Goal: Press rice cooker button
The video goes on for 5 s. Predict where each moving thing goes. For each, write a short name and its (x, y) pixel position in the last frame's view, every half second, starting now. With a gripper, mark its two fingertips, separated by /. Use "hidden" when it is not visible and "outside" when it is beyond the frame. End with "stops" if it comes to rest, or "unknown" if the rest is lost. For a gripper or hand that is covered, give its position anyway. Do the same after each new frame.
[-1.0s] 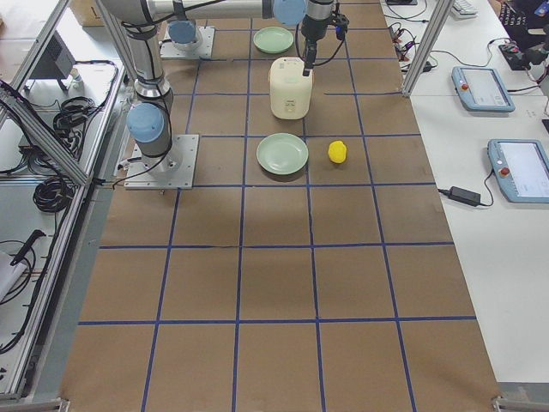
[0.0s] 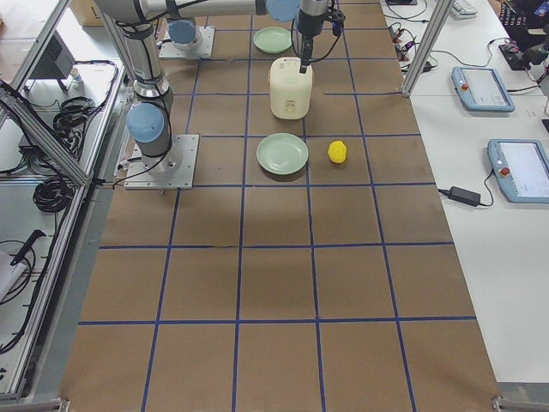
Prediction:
cream rice cooker: (291, 88) (291, 88) (291, 88) (291, 88) (291, 88) (291, 88) (291, 88) (291, 88) (291, 86) (290, 78) (290, 71)
black robot gripper: (302, 73)/(304, 73) (303, 66)/(305, 66) (305, 59)/(306, 59) (302, 59)/(304, 59) (296, 68)/(297, 68) (294, 73)/(296, 73) (292, 78)/(294, 78) (294, 79)/(296, 79) (299, 74)/(301, 74) (305, 73)/(307, 73) (311, 72)/(313, 72)

